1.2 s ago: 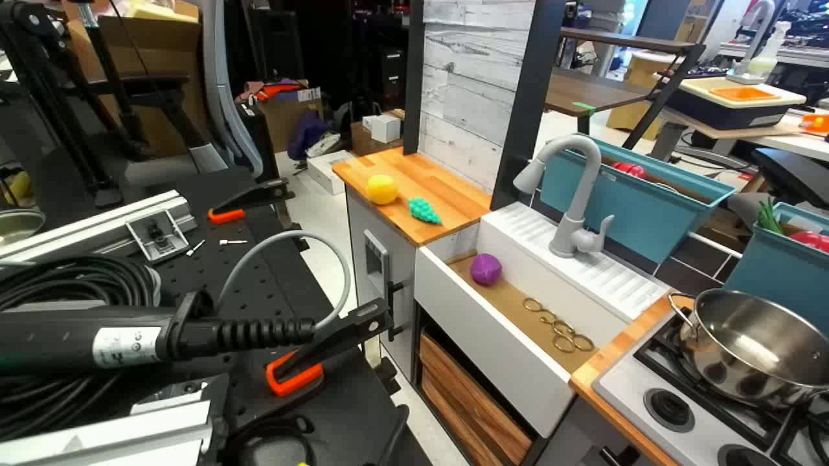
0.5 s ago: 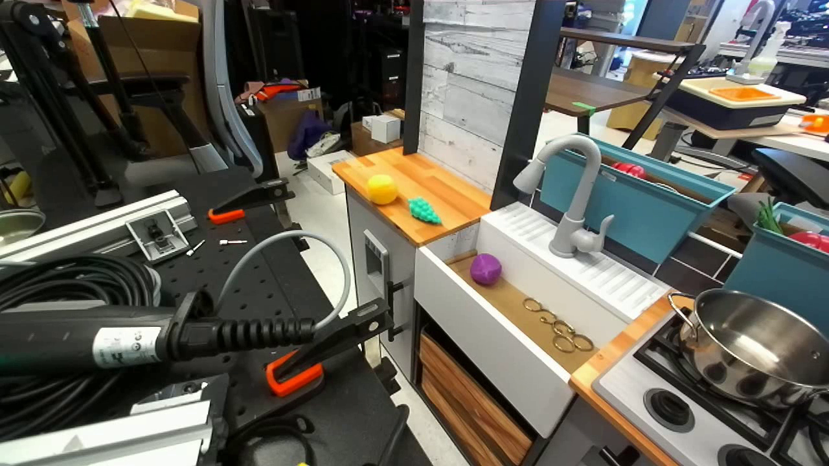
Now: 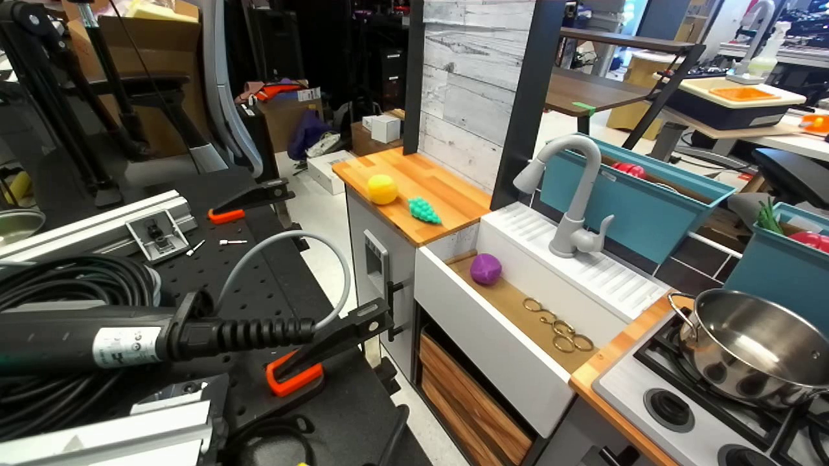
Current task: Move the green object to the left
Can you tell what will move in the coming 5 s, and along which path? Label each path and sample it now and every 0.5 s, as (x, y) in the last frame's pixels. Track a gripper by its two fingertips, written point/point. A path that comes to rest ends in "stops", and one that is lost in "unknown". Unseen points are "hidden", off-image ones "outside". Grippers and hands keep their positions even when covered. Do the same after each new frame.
green toy grape bunch: (422, 210) (422, 210) (422, 210) (422, 210) (422, 210) (422, 210) (428, 211) (437, 210) (438, 172) (434, 142) (417, 172)
gripper: outside outside (411, 89)/(406, 68) (408, 157)/(417, 134) (409, 191)/(420, 170) (409, 221)/(420, 200) (422, 217)/(431, 196) (429, 224)/(434, 212) (443, 178)/(448, 165) (425, 152)/(430, 138) (407, 192)/(411, 179)

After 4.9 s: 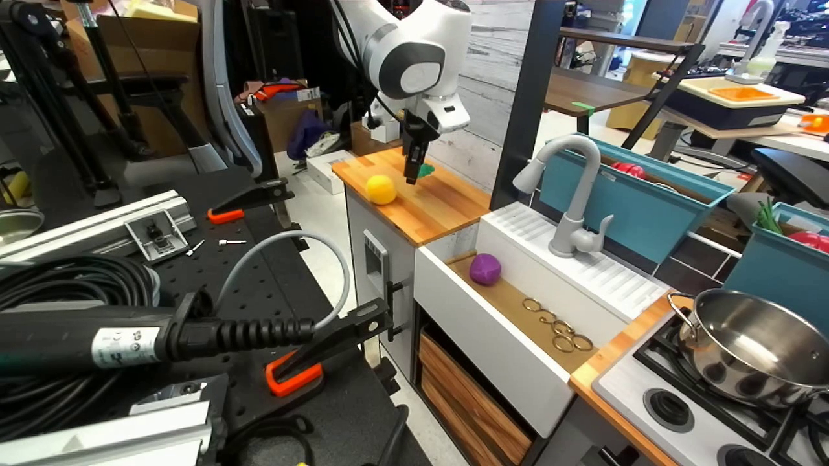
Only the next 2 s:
gripper: (411, 183)/(415, 169) (407, 194)/(410, 182) (411, 201)/(415, 181) (461, 189)/(460, 169) (473, 157)/(469, 138)

